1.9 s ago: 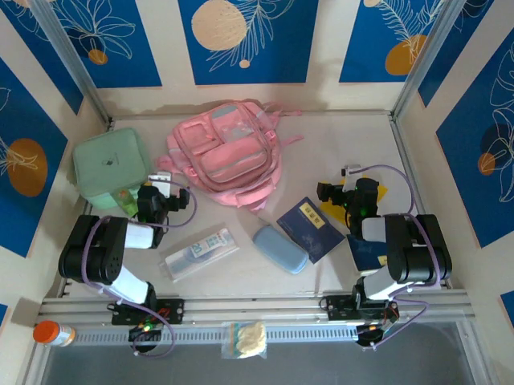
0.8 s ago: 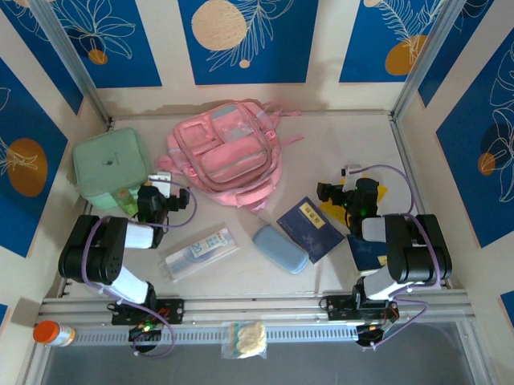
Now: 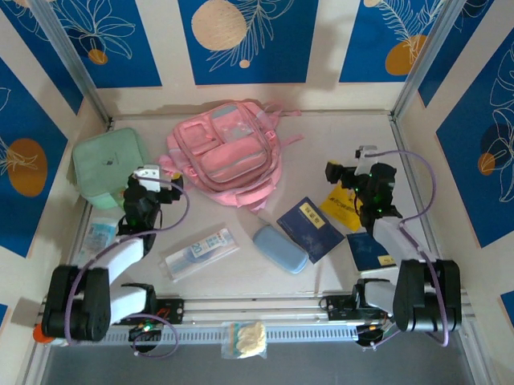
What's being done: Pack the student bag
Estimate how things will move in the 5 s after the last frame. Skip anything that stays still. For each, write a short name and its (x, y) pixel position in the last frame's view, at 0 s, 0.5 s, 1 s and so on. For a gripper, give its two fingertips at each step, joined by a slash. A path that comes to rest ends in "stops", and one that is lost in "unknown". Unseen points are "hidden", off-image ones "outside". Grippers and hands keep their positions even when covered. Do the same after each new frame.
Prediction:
pink backpack: (228, 153) (228, 153) (228, 153) (228, 153) (226, 153) (244, 149) (254, 149) (248, 152) (247, 153) (246, 147) (257, 146)
robot's left gripper: (145, 173)/(175, 174) (138, 182)/(164, 171) (179, 201)/(201, 190) (211, 210)/(234, 200) (223, 200)/(244, 191) (218, 179)/(240, 170) (183, 163)/(206, 152) (216, 186)/(240, 178) (239, 209)/(263, 203) (222, 192)/(245, 184) (203, 161)/(226, 153)
robot's right gripper: (333, 162)/(360, 162) (344, 167)/(366, 183) (286, 176)/(309, 188) (268, 170)/(283, 178) (274, 173)/(274, 173) (275, 167)/(275, 167) (225, 190)/(237, 195) (279, 165)/(295, 177) (289, 166)/(299, 175) (287, 164)/(287, 164) (275, 174)/(275, 174)

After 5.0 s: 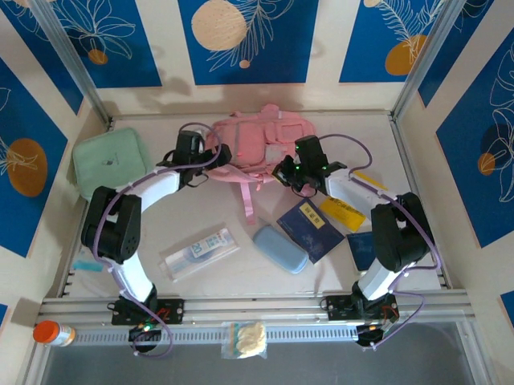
pink backpack: (257, 146) (255, 147) (254, 147) (254, 147) (254, 147) (253, 147) (247, 148) (242, 149) (244, 149) (250, 148) (251, 150)
robot's left gripper: (204, 161)/(226, 153) (219, 177)/(241, 175) (250, 199)/(262, 201) (256, 186)/(264, 188) (258, 182)/(259, 183) (238, 182)/(239, 182) (243, 183)/(244, 183) (244, 190)/(245, 190) (243, 191)/(243, 191) (216, 190)/(216, 190) (225, 191)/(225, 191)
robot's right gripper: (275, 174)/(275, 174) (272, 174)/(272, 174) (272, 173)/(272, 173) (272, 173)/(272, 173) (272, 173)/(272, 173) (274, 169)/(274, 169) (277, 158)/(277, 158) (268, 168)/(279, 184) (254, 178)/(254, 178) (280, 162)/(280, 163) (271, 172)/(285, 188)

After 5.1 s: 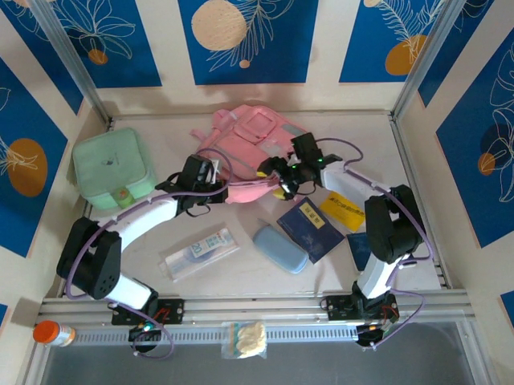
pink backpack: (251, 150) (248, 152) (245, 154) (243, 155) (243, 155) (243, 154) (246, 155) (247, 154) (243, 156) (233, 160) (232, 160)
robot's left gripper: (226, 192)/(226, 192) (225, 194)/(226, 194) (224, 203)/(224, 203) (226, 203)/(226, 203) (228, 201)/(228, 201) (229, 199)/(229, 199) (219, 193)/(219, 193) (204, 183)/(204, 183) (184, 180)/(185, 180) (182, 176)/(182, 176) (178, 179)/(188, 175)
robot's right gripper: (260, 175)/(275, 191) (242, 182)/(250, 190) (261, 186)/(262, 187) (269, 172)/(283, 181) (244, 192)/(259, 205) (253, 196)/(254, 196) (274, 184)/(275, 184) (276, 178)/(277, 179) (283, 176)/(284, 176) (270, 180)/(271, 180) (263, 178)/(276, 181)

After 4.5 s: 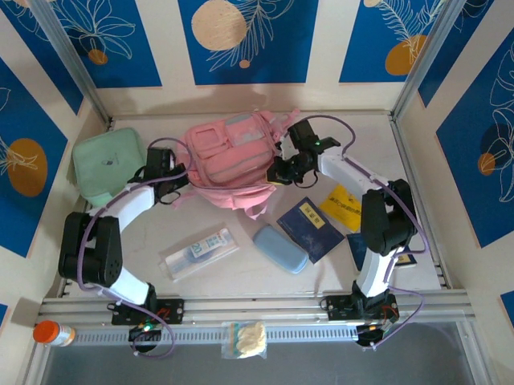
robot's left gripper: (182, 176)/(182, 176) (178, 179)/(188, 175) (201, 197)/(215, 194) (266, 195)/(281, 195) (305, 190)/(319, 191) (321, 190)/(332, 189) (326, 196)/(334, 195) stops
robot's right gripper: (270, 180)/(271, 180) (263, 178)/(277, 181) (306, 191)/(329, 203) (352, 183)/(371, 205) (352, 188)/(372, 209) (354, 204)/(371, 226) (350, 206)/(363, 227) (345, 201)/(358, 221) (350, 207)/(362, 226) (351, 203)/(360, 215) (351, 205)/(355, 212)

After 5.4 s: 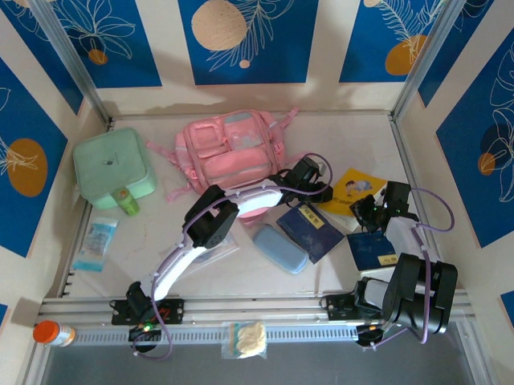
yellow book: (353, 196) (349, 197) (349, 174) (301, 161) (272, 151) (268, 147) (265, 143) (270, 141) (272, 141) (270, 142) (271, 147)
robot's left gripper: (324, 197)/(331, 197) (320, 194)/(330, 194) (286, 150)/(302, 148) (249, 162)/(264, 155) (242, 170)/(249, 157) (246, 161)/(248, 155) (249, 156)/(249, 154) (261, 150)/(261, 148) (260, 155)/(261, 153) (257, 157)/(258, 155) (255, 158)/(256, 157)
robot's right gripper: (352, 210)/(353, 211) (351, 205)/(352, 206) (345, 181)/(346, 183) (309, 160)/(311, 161) (277, 161)/(278, 161) (272, 159)/(273, 159) (273, 162)/(283, 168) (277, 161)/(285, 174) (282, 158)/(287, 165) (283, 160)/(287, 166) (284, 166)/(285, 167)

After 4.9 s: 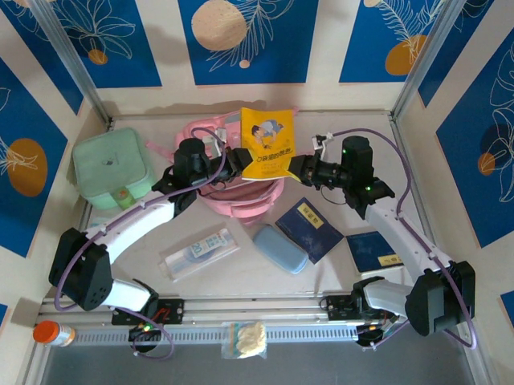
yellow book: (268, 144) (283, 161) (305, 175) (315, 180) (314, 181) (312, 181) (295, 185) (269, 181) (246, 165) hidden hidden
robot's left gripper: (255, 158)/(256, 156) (243, 165)/(253, 163) (233, 180)/(247, 189) (239, 178)/(251, 191) (243, 173)/(246, 177) (244, 167)/(244, 167) (238, 148)/(238, 148) (235, 136)/(235, 137) (230, 126)/(230, 126) (229, 118)/(229, 118) (232, 121)/(232, 121)
robot's right gripper: (284, 165)/(285, 166) (290, 174)/(291, 175) (317, 195)/(318, 197) (323, 196)/(324, 198) (322, 196)/(323, 198) (320, 197)/(321, 199) (308, 196)/(310, 198) (280, 190)/(282, 192) (256, 175)/(257, 176) (245, 165)/(252, 169) (255, 175)/(260, 178)

